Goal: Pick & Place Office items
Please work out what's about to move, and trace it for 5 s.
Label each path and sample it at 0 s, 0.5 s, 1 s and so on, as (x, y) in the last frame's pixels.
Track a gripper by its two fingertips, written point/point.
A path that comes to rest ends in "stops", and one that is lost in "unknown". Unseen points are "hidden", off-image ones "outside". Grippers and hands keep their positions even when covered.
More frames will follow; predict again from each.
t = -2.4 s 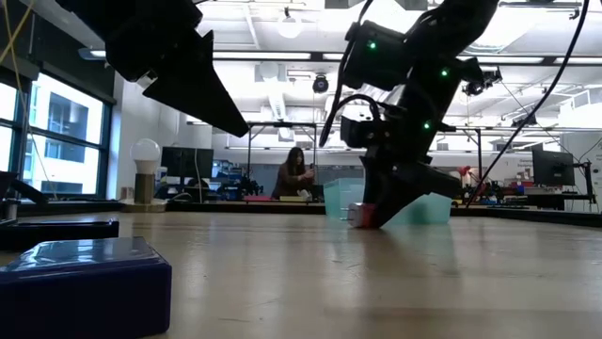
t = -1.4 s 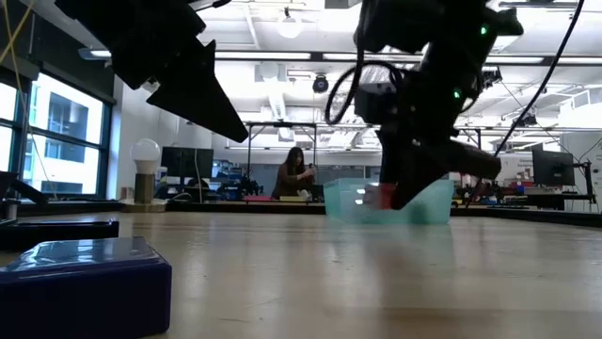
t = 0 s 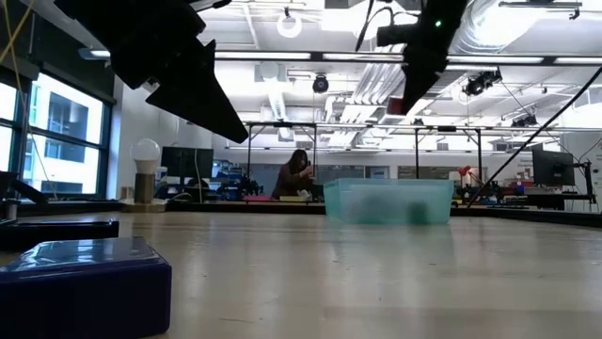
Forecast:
small red and white item: (396, 106) (379, 151) (377, 180) (376, 198) (376, 199) (374, 200) (373, 201) (372, 203) stops
robot's left gripper: (233, 125)/(246, 137) (232, 124)/(245, 137) (232, 125)/(244, 138) (232, 125)/(244, 138) (231, 129)/(242, 143) (227, 137)/(236, 153) (227, 137)/(237, 153) (227, 137)/(237, 153) (227, 137)/(237, 153) (223, 130)/(223, 142) (191, 114)/(163, 86)
robot's right gripper: (405, 112)/(406, 109) (385, 152)/(388, 151) (386, 190)/(389, 189) (380, 192)/(382, 190) (379, 192)/(381, 191) (377, 192)/(381, 191) (374, 191)/(377, 190) (373, 192)/(379, 190) (371, 163)/(377, 157) (380, 63)/(387, 71) (396, 37)/(396, 54)

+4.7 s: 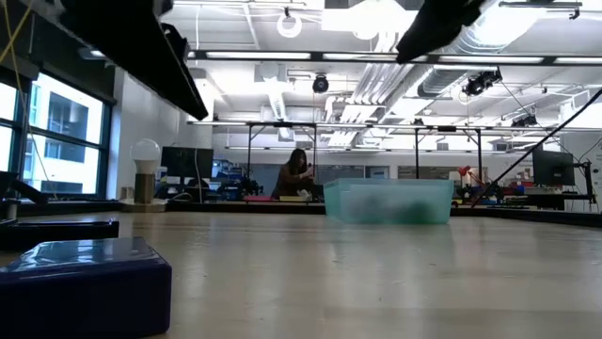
robot's left gripper: (207, 118)/(195, 109) (193, 113)/(169, 84) (189, 115)/(168, 82) (237, 92)/(220, 44) outside (59, 67)/outside (98, 136)/(66, 145) (91, 191)/(55, 207) (77, 222)/(34, 247) (86, 234)/(44, 261) (91, 233)/(50, 262)
robot's right gripper: (397, 54)/(397, 65) (411, 35)/(404, 51) (426, 23)/(413, 44) outside/(437, 24) outside/(441, 22) outside/(441, 23) outside/(443, 27) (479, 4)/(446, 35) (484, 2)/(448, 35) stops

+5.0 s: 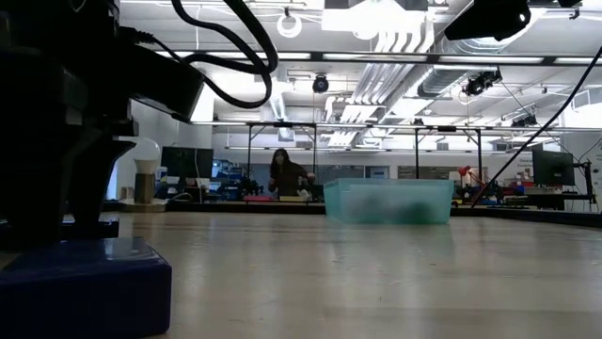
long flat black item: (55, 234) (55, 234) (55, 234) (51, 205) (23, 80) hidden hidden hidden hidden hidden hidden
robot's left gripper: (91, 233)/(50, 262) (89, 233)/(51, 262) (76, 240)/(51, 259) (80, 206)/(70, 211) (26, 71)/(25, 65) outside outside outside outside outside (86, 86)/(97, 62)
robot's right gripper: (485, 1)/(448, 35) (485, 2)/(448, 35) (485, 2)/(448, 36) (485, 2)/(448, 36) (486, 1)/(449, 35) outside/(451, 35) outside/(450, 36) (488, 19)/(449, 49) (487, 19)/(449, 49) (484, 4)/(447, 42) outside/(540, 39)

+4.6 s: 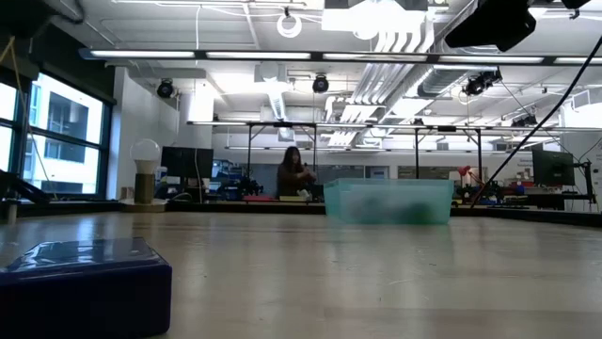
small dark item: hidden hidden hidden hidden hidden hidden hidden hidden (481, 99) (399, 145) (382, 176)
robot's left gripper: outside (119, 81)/(129, 58) (179, 108)/(190, 97) (196, 124)/(198, 120) (208, 119)/(212, 112) (208, 119)/(212, 112) (207, 119)/(211, 112) (207, 119)/(212, 112) (207, 120)/(214, 111) (210, 118)/(217, 107) (231, 116)/(243, 99)
robot's right gripper: (483, 2)/(448, 43) outside outside outside outside outside outside outside (485, 110)/(485, 112) (379, 146)/(384, 144) (376, 177)/(381, 175)

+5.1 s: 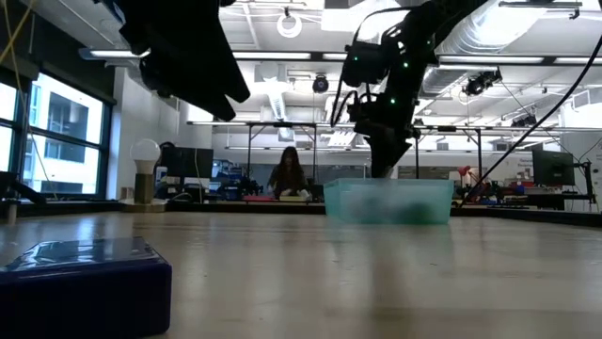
small dark item: (378, 182) (374, 199) (365, 209) stops
robot's left gripper: (233, 118)/(245, 101) (240, 120)/(255, 104) (246, 116)/(261, 98) (248, 104)/(246, 83) (220, 39)/outside (203, 105)/(108, 66) (195, 167)/(40, 157) (174, 221)/outside (232, 209)/(78, 214) (353, 164)/(338, 79) (357, 156)/(288, 82)
robot's right gripper: (376, 177)/(381, 175) (375, 201)/(382, 199) (361, 198)/(381, 194) (359, 140)/(383, 143) (390, 109)/(413, 113) (413, 94)/(436, 99) (415, 83)/(439, 93) (431, 63)/(449, 80) stops

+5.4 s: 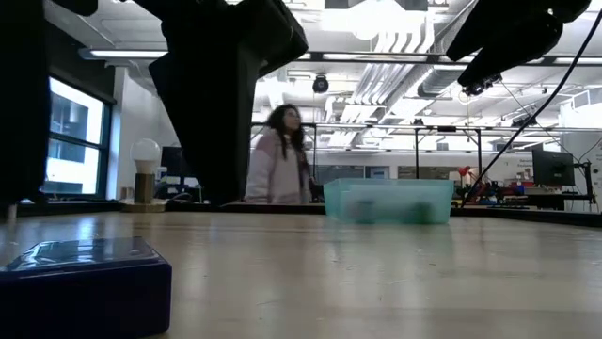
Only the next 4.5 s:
dark blue box: (81, 287) (81, 287) (81, 287) (98, 278) (126, 262) (75, 133) (39, 87) hidden hidden hidden
robot's left gripper: (227, 204)/(47, 203) (199, 218)/(0, 250) (176, 264)/outside (146, 285)/(35, 319) (148, 269)/(71, 298) (100, 128)/(63, 127) (24, 78)/(4, 78) outside outside outside
robot's right gripper: (448, 62)/(459, 83) (453, 60)/(462, 81) (453, 60)/(462, 81) (453, 61)/(462, 82) (454, 93)/(461, 102) (460, 88)/(465, 100) (466, 85)/(468, 98) stops

